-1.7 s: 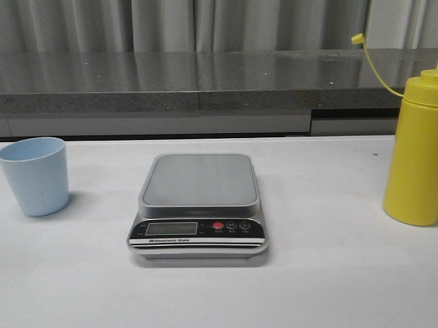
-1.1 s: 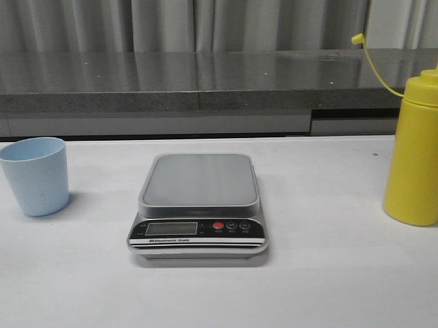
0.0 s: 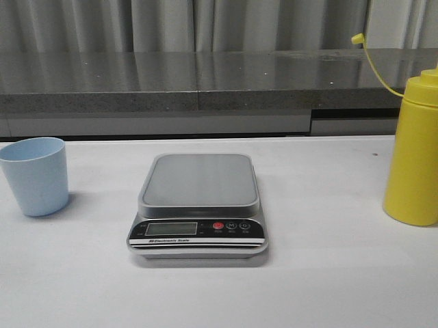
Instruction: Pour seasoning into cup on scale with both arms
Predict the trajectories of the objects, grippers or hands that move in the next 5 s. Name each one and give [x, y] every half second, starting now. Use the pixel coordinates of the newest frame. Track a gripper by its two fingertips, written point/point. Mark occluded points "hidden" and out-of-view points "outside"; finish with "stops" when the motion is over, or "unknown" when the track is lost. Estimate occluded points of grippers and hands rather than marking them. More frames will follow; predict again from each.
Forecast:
light blue cup: [36, 176] [36, 176] [36, 176] [36, 176] [36, 176] [35, 172] [57, 146] [94, 105] [196, 117] [199, 146] [199, 147]
robot's left gripper: outside outside outside outside/[5, 132] outside/[29, 173] outside/[22, 180] [11, 180]/[14, 179] [76, 110]/[78, 110] [181, 113]/[183, 114] [184, 142]/[191, 143] [175, 134]/[203, 138]

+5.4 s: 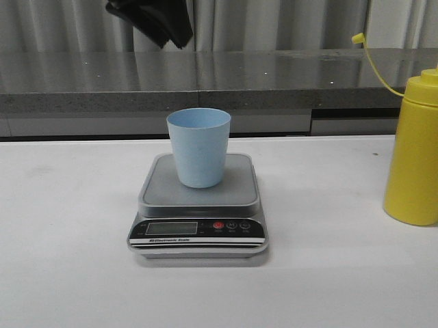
robot's left gripper: [174, 55]/[191, 55] [73, 20]/[73, 20] outside outside outside stops
robot's right gripper: outside outside outside outside outside outside outside outside outside [417, 181]/outside [419, 181]/outside

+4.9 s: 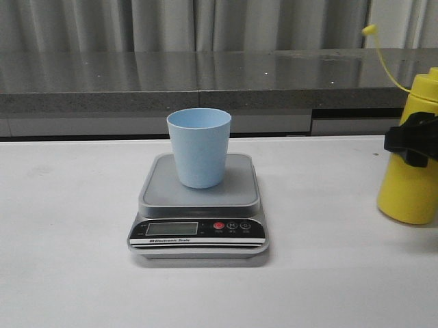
yellow squeeze bottle: [421, 148] [417, 120] [424, 48] [391, 36] [359, 24] [331, 11] [311, 24] [323, 33] [391, 16] [413, 46] [424, 79]
robot's right gripper: [419, 181]/outside [418, 160]/outside [424, 111]/outside [385, 78]/[402, 35] [350, 89]/[357, 46] [338, 77]/[334, 34] [315, 84]/[304, 44] [324, 95]/[316, 54] [373, 65]/[406, 29] [402, 81]/outside [420, 117]/outside

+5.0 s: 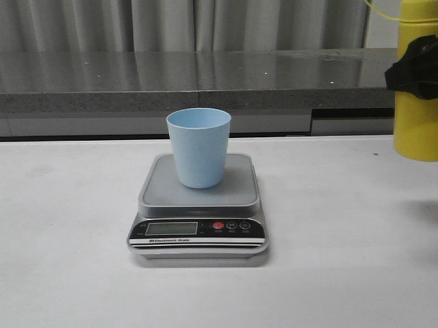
yellow squeeze bottle: [424, 79] [421, 118] [418, 141] [421, 147] stops
robot's right gripper: [420, 117]/outside [415, 157]/outside [410, 177]/outside [404, 175]/outside [425, 180]/outside outside outside outside outside outside outside

